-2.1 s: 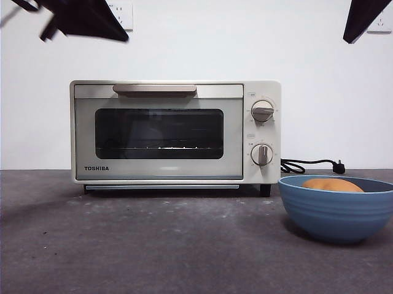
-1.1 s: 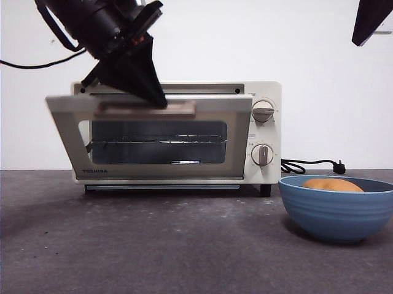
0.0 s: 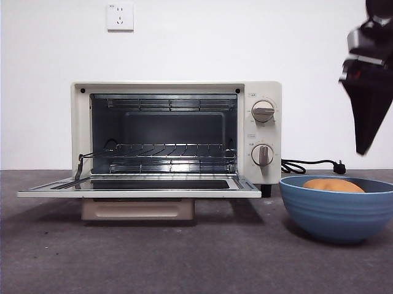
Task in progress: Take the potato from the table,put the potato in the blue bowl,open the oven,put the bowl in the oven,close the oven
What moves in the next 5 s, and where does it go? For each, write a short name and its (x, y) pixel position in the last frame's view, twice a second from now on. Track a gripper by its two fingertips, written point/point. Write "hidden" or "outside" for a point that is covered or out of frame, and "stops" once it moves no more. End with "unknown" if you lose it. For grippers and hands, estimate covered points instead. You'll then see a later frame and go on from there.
blue bowl: (336, 208) (336, 208) (333, 191) (220, 96) (178, 121) (176, 129) (175, 132) stops
potato: (333, 194) (333, 194) (328, 178) (220, 84) (180, 111) (178, 122) (176, 125) hidden hidden hidden hidden
right gripper: (359, 153)/(364, 154) (368, 194)/(390, 194) (374, 183)/(386, 185) (258, 88)/(265, 90) (211, 116)/(216, 119) (207, 127)/(211, 129) (198, 121)/(220, 131) (194, 104)/(228, 116) (208, 56)/(243, 67) (223, 1)/(260, 15) outside

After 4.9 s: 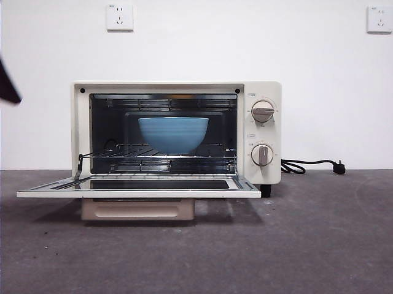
oven door with glass window: (146, 187) (146, 187) (146, 187) (146, 187) (147, 171) (151, 147) (156, 132) stops
blue bowl: (173, 134) (173, 134) (173, 134) (173, 134) (175, 129) (176, 123) stops
left gripper: (18, 103)/(21, 100) (19, 175)/(22, 172) (31, 204)/(35, 200) (45, 216)/(48, 212) (52, 191)/(55, 187) (64, 159)/(67, 156) (74, 129)/(76, 125) (80, 111)/(82, 108) (77, 80)/(80, 77) outside outside

